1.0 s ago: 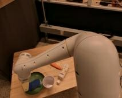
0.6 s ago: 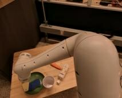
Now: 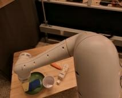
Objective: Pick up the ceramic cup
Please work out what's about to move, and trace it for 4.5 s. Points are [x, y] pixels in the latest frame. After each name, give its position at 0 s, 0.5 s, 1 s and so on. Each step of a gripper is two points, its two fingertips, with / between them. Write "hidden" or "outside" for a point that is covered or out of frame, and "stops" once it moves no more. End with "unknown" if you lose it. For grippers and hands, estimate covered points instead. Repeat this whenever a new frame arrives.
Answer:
white ceramic cup: [49, 82] [49, 82] [49, 82] [49, 82] [49, 82] [49, 82] [49, 82] [49, 81] [49, 80] [48, 79]
robot's right gripper: [24, 90]/[21, 75] [24, 90]/[21, 75] [24, 90]/[21, 75] [29, 83]/[26, 67] [39, 75]/[38, 60] [44, 81]/[44, 66] [48, 80]/[48, 65] [48, 80]/[48, 66] [46, 77]/[45, 70] [46, 75]/[46, 73]

